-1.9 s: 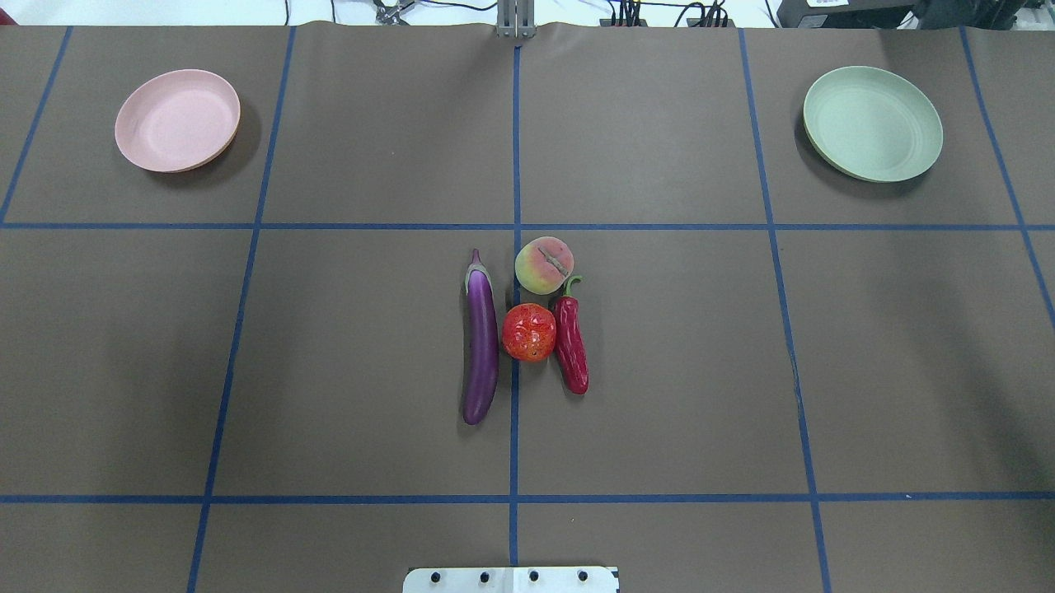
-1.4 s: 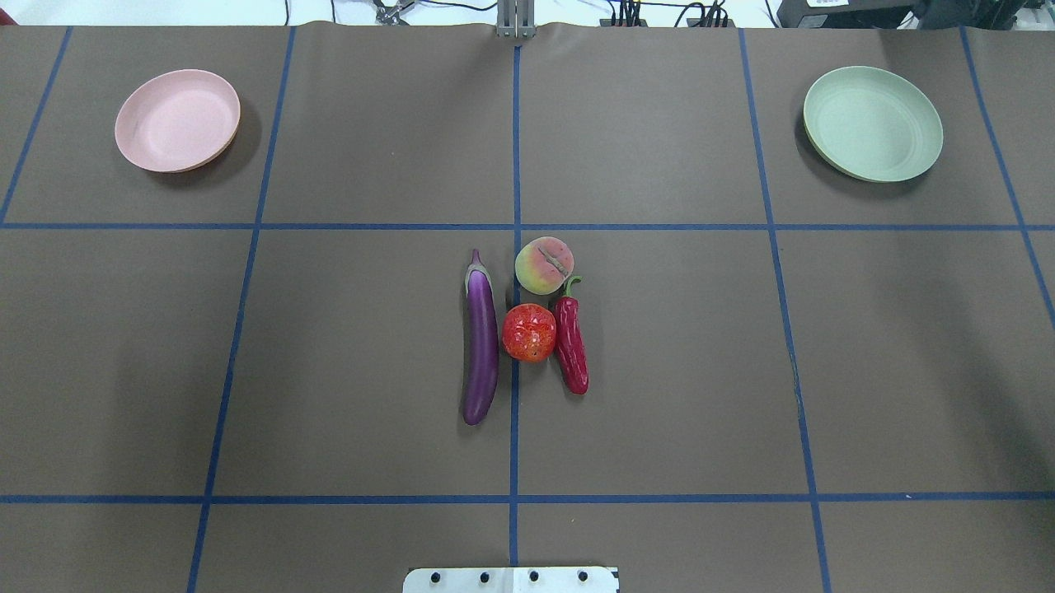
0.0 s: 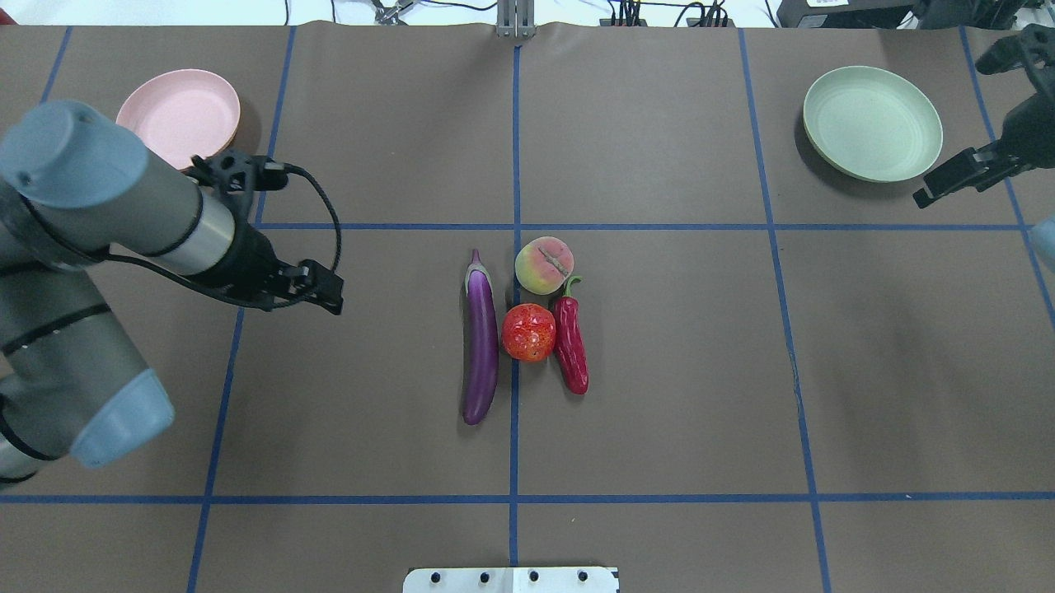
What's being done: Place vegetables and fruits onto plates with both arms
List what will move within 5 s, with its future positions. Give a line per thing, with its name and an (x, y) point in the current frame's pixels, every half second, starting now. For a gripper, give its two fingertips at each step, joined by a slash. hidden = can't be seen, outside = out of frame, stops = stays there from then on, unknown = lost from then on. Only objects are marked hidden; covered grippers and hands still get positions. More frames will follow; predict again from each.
purple eggplant: (480, 341) (480, 341) (480, 341) (437, 306) (361, 244) (285, 181) (223, 137) (183, 119) (173, 113) stops
yellow-pink peach: (544, 265) (544, 265) (544, 265) (544, 265) (544, 265) (544, 265) (544, 265) (544, 265) (544, 265) (544, 265) (557, 248)
robot's left gripper: (286, 309)/(348, 313) (424, 354)/(484, 365) (447, 363)/(505, 376) (457, 367)/(495, 376) (455, 333)/(481, 337) (345, 235)/(371, 237) (188, 154)/(213, 153) (149, 130)/(178, 129) (129, 118)/(187, 117) (156, 102)/(214, 97) (276, 170)/(333, 149)
robot's right gripper: (910, 203)/(963, 187) (816, 194)/(869, 183) (789, 198)/(843, 191) (765, 196)/(819, 191) (692, 204)/(750, 205) (628, 214)/(689, 225) (576, 229)/(636, 250) (552, 252)/(611, 273) (526, 249)/(583, 270) (521, 252)/(576, 273) (521, 254)/(567, 272)

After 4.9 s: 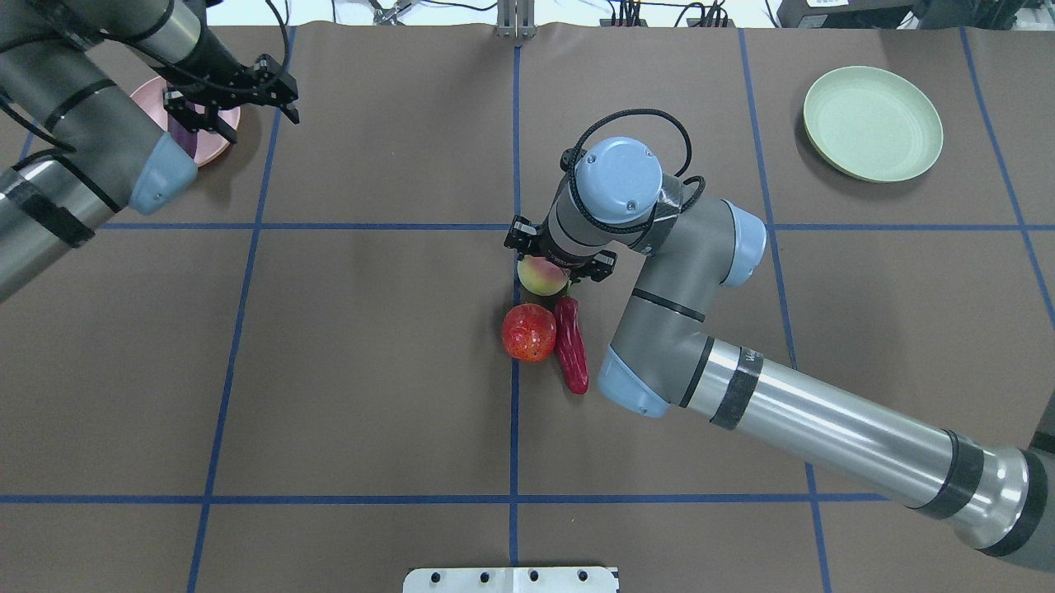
yellow-pink peach: (544, 265) (598, 191) (752, 124) (851, 86) (894, 94) (909, 113) hidden hidden (917, 107) stops
red chili pepper: (570, 339) (570, 339) (570, 339) (570, 339) (570, 339) (570, 339) (576, 294) (484, 214) (353, 125) (247, 102) (185, 108)
robot's left gripper: (241, 141)/(298, 123) (381, 242)/(442, 221) (496, 296)/(559, 284) (536, 269)/(598, 268) (545, 283)/(605, 285) (559, 317)/(611, 320) (569, 289)/(591, 290) (504, 175)/(527, 173) (327, 101)/(348, 101) (203, 90)/(223, 89) (162, 96)/(184, 95)
robot's right gripper: (522, 256)/(568, 274) (567, 186)/(614, 207) (739, 99)/(786, 114) (834, 76)/(884, 83) (864, 85)/(921, 90) (830, 90)/(888, 97) (770, 105)/(825, 116) (683, 159)/(738, 176) (574, 248)/(630, 270) (540, 287)/(597, 309) (529, 308)/(588, 329)

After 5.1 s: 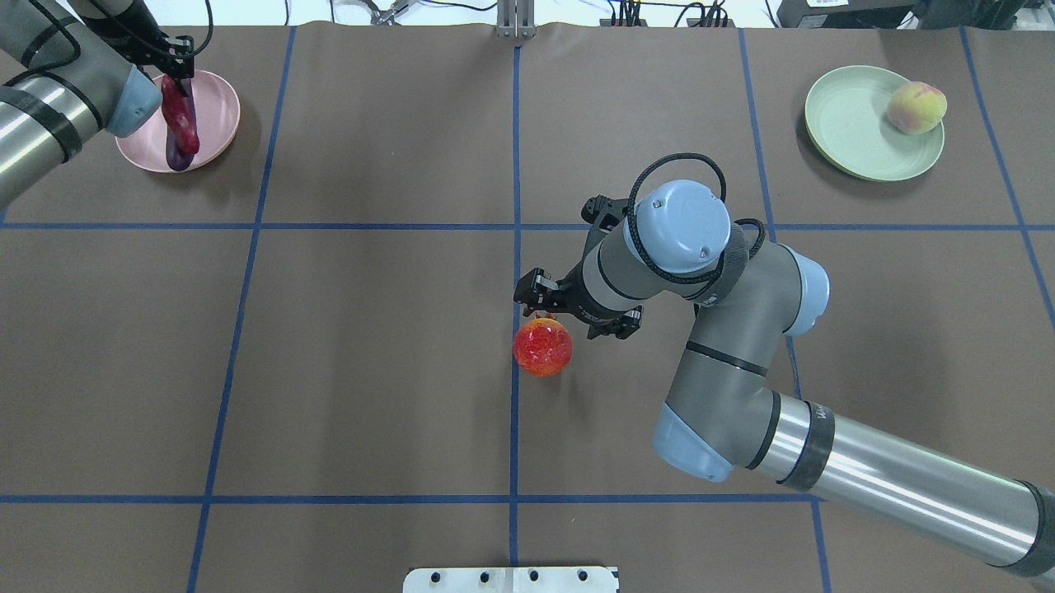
red chili pepper: (178, 109) (199, 115) (214, 120) stops
red pomegranate: (542, 346) (542, 346) (543, 346) (560, 328) (630, 235) (707, 144) (804, 105) (848, 104) (863, 102) stops
robot's left gripper: (160, 95)/(185, 94) (144, 82)/(203, 77) (149, 77)/(208, 72) (153, 75)/(212, 70) (163, 70)/(222, 65) (165, 70)/(225, 64) (168, 72)/(228, 64) (178, 79)/(237, 71) (159, 100)/(219, 95) (83, 155)/(145, 154) outside
robot's right gripper: (528, 310)/(586, 331) (516, 331)/(576, 350) (517, 345)/(577, 362) (518, 345)/(568, 360) (547, 260)/(597, 277) (675, 149)/(723, 161) (797, 105)/(846, 111) (821, 108)/(877, 112) (830, 124)/(888, 129) (915, 152)/(976, 159) outside

